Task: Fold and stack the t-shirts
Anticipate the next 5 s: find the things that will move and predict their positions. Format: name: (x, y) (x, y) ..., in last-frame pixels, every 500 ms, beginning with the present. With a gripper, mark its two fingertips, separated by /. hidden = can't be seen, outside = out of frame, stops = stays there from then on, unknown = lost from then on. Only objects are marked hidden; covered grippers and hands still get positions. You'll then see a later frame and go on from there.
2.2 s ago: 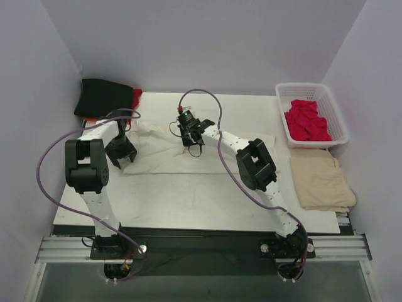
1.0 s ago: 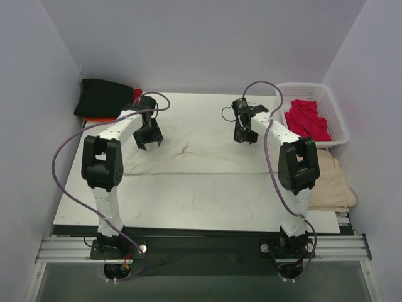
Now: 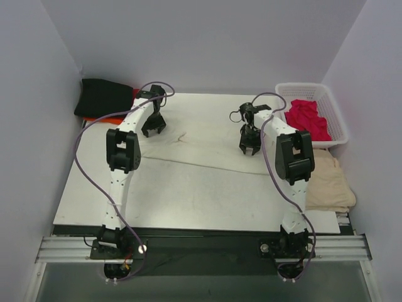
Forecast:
cream white t-shirt: (206, 146) (208, 148) (211, 154) (215, 161) (214, 163) (214, 163) (214, 163) (214, 163) (207, 162) (199, 157) (195, 152)
robot's left gripper: (147, 137)/(158, 133) (154, 132)/(165, 127) (174, 119)/(184, 113) (190, 115)/(197, 108) (201, 113)/(206, 105) (190, 102)/(199, 97) (193, 147)/(207, 146) (195, 156)/(210, 155) (194, 157)/(210, 156) (180, 147)/(195, 146) (168, 147)/(185, 147)
robot's right gripper: (245, 153)/(252, 154) (250, 166)/(256, 167) (245, 185)/(251, 185) (226, 201)/(231, 199) (209, 196)/(213, 194) (217, 165)/(224, 163) (244, 135)/(251, 137) (246, 139)/(253, 140) (251, 142)/(258, 144) (251, 142)/(257, 143) (242, 147)/(250, 147)

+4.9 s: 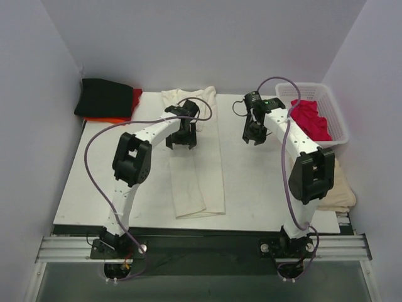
cream white t-shirt: (195, 152) (195, 152) (195, 152) (195, 152) (195, 152) (195, 152) (195, 152) (195, 153) (195, 154) (195, 148) (195, 137)
robot's left gripper: (173, 148)/(189, 148) (154, 174)/(172, 173) (162, 201)/(175, 199) (171, 215)/(181, 211) (173, 216)/(181, 212) (175, 215)/(183, 211) (174, 215)/(178, 213) (175, 215)/(175, 215) (171, 214)/(171, 214) (172, 198)/(172, 198) (177, 167)/(177, 167)
robot's right gripper: (248, 143)/(254, 144) (234, 173)/(242, 172) (222, 192)/(230, 190) (219, 202)/(225, 200) (218, 203)/(224, 201) (220, 208)/(227, 206) (222, 210)/(225, 209) (223, 211)/(225, 210) (223, 212)/(224, 211) (222, 201)/(223, 200) (219, 159)/(221, 159)

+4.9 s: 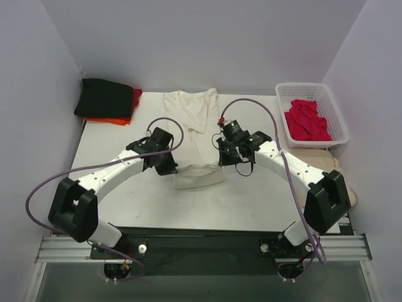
cream white t-shirt: (195, 138) (195, 134) (195, 129) (195, 129) (195, 129) (195, 129) (195, 129) (194, 128) (195, 129) (196, 137) (196, 152)
robot's left gripper: (176, 172)/(176, 172) (176, 144)/(176, 144) (175, 135)/(175, 135) (170, 132)/(176, 129) (166, 129)/(178, 124) (168, 163)/(180, 157) (172, 168)/(183, 161) (172, 166)/(181, 160) (177, 163)/(177, 163) (175, 170)/(175, 170) (166, 183)/(166, 183)
robot's right gripper: (220, 164)/(222, 164) (219, 140)/(221, 139) (219, 128)/(221, 128) (217, 123)/(222, 124) (225, 125)/(232, 127) (218, 159)/(226, 159) (220, 162)/(227, 162) (220, 159)/(226, 159) (221, 158)/(222, 158) (222, 171)/(223, 171) (220, 189)/(222, 189)

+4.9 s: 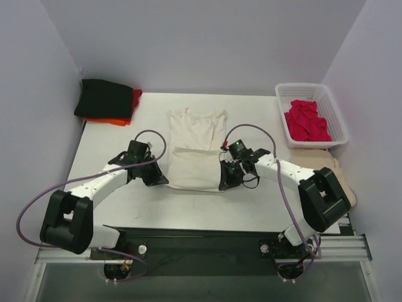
cream white t-shirt: (197, 151) (195, 158) (195, 159) (195, 160) (196, 159) (196, 155) (196, 150) (196, 147) stops
robot's left gripper: (167, 181)/(167, 181) (159, 187)/(159, 187) (156, 175)/(156, 175) (162, 159)/(162, 159) (167, 144)/(167, 144) (171, 132)/(171, 132) (165, 129)/(173, 127) (157, 123)/(171, 118) (164, 140)/(178, 134) (166, 144)/(179, 137) (173, 144)/(173, 144)
robot's right gripper: (221, 188)/(222, 188) (218, 197)/(219, 197) (220, 182)/(222, 182) (226, 162)/(228, 161) (222, 144)/(224, 144) (221, 132)/(222, 132) (217, 126)/(220, 127) (228, 119)/(234, 121) (218, 127)/(224, 128) (216, 136)/(223, 137) (216, 136)/(217, 137)

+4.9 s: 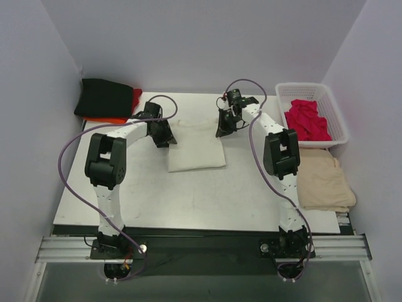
cream white t-shirt: (196, 147) (194, 141) (194, 137) (195, 135) (195, 135) (196, 135) (197, 135) (190, 136) (179, 135) (165, 127) (151, 116)
robot's left gripper: (170, 146)/(176, 142) (173, 142)/(173, 142) (172, 125)/(175, 124) (165, 133)/(179, 126) (161, 137)/(177, 131) (171, 136)/(187, 131) (175, 139)/(180, 137) (173, 136)/(173, 136) (159, 131)/(159, 131) (148, 120)/(148, 120) (139, 103)/(139, 103)
robot's right gripper: (217, 136)/(218, 136) (217, 133)/(218, 133) (217, 119)/(218, 119) (220, 126)/(226, 127) (222, 130)/(229, 131) (222, 132)/(229, 133) (220, 132)/(227, 134) (221, 134)/(226, 135) (222, 133)/(228, 134) (223, 134)/(229, 135) (220, 135)/(226, 137)

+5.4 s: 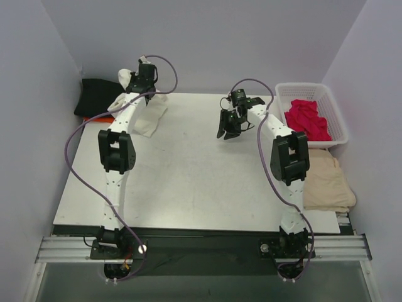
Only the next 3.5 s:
cream white t-shirt: (139, 106) (124, 100) (110, 93) (104, 94) stops
robot's left gripper: (127, 92)/(127, 92) (111, 89)/(111, 89) (85, 84)/(85, 84) (77, 94)/(92, 85) (80, 94)/(95, 85) (117, 86)/(135, 81) (158, 117)/(176, 116) (176, 133)/(195, 135)
robot's right gripper: (218, 137)/(224, 138) (213, 140)/(219, 141) (210, 143)/(216, 144) (207, 143)/(214, 144) (208, 140)/(215, 140) (226, 127)/(234, 128) (251, 128)/(259, 130) (252, 130)/(260, 131)

